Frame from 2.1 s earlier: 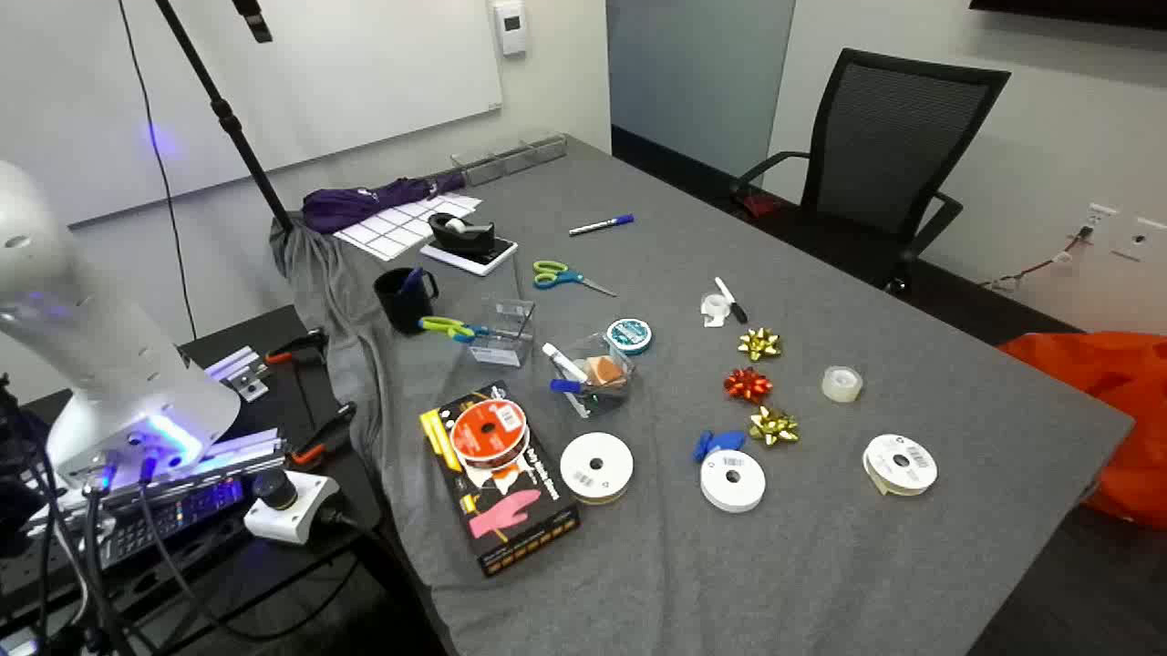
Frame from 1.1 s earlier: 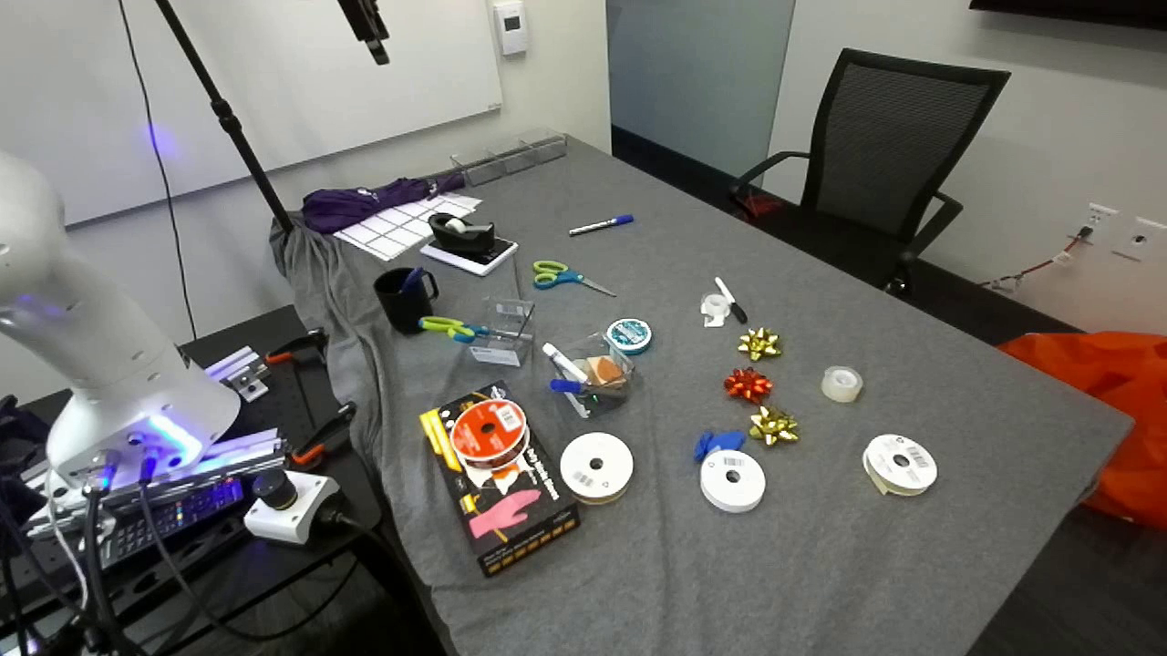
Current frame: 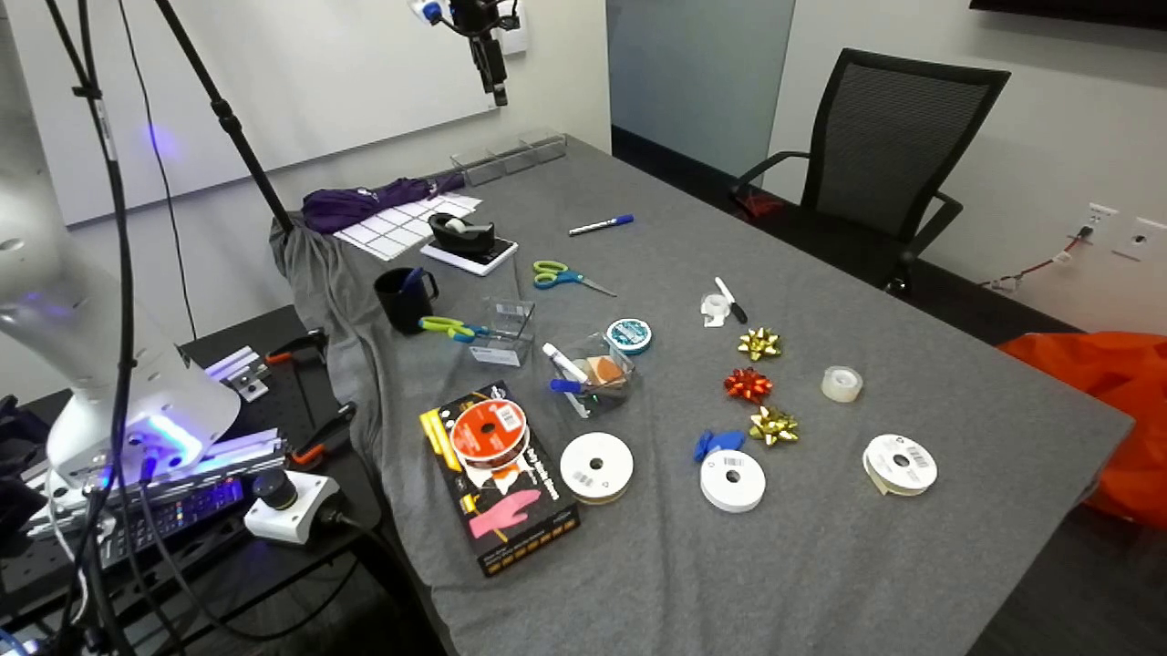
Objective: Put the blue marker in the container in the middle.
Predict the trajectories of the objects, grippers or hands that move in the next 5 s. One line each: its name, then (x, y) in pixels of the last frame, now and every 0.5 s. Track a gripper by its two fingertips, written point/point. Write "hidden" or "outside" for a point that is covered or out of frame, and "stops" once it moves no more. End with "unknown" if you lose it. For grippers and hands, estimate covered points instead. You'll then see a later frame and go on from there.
blue-capped marker: (602, 226) (602, 226) (602, 226) (602, 226) (602, 226) (602, 226) (602, 227) (605, 229) (607, 231) (593, 216) (577, 198)
gripper: (504, 103)/(492, 91) (531, 97)/(516, 82) (588, 154)/(570, 136) (606, 186)/(589, 168) (609, 202)/(596, 184) (613, 221)/(602, 203) (611, 236)/(600, 220) (610, 233)/(604, 225) (609, 230)/(607, 228) (608, 228)/(606, 226) (598, 190)/(595, 187)

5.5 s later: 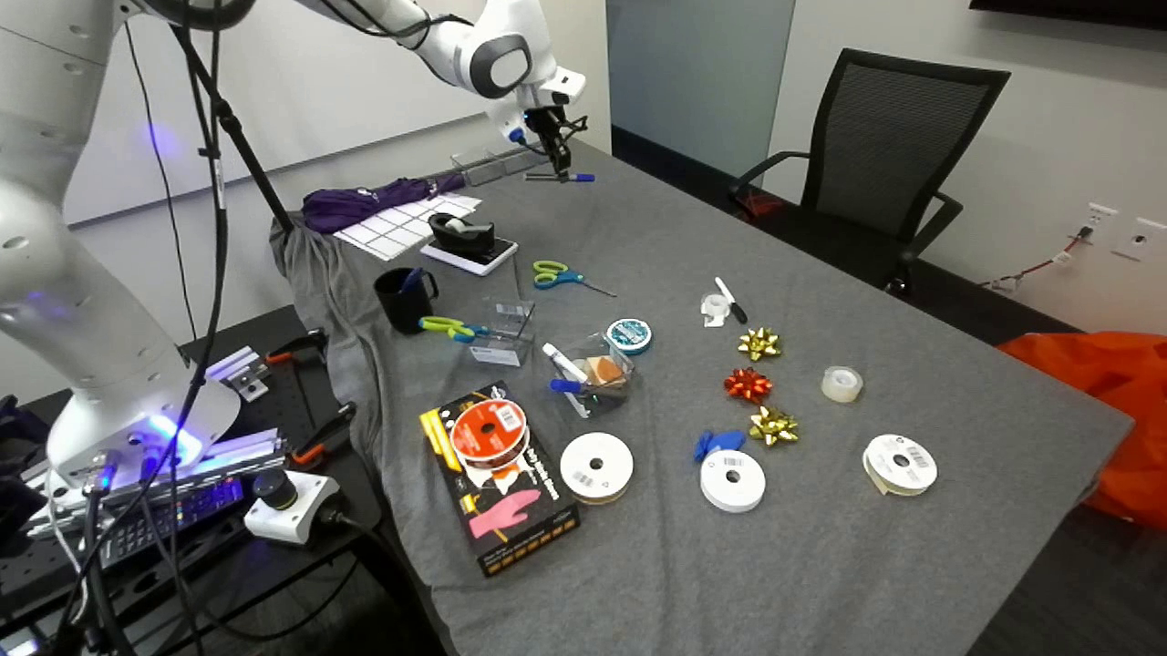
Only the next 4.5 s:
blue-capped marker: (560, 179) (510, 198) (460, 217) (431, 239) (445, 268) (455, 302) (457, 312) (470, 306) (485, 321) (485, 324)
gripper: (566, 179)/(563, 176) (521, 193)/(517, 189) (462, 224)/(457, 220) (434, 241)/(429, 237) (454, 270)/(450, 266) (465, 306)/(463, 303) (466, 316)/(465, 314) (476, 306)/(475, 304) (494, 304)/(491, 300) (498, 294)/(489, 282)

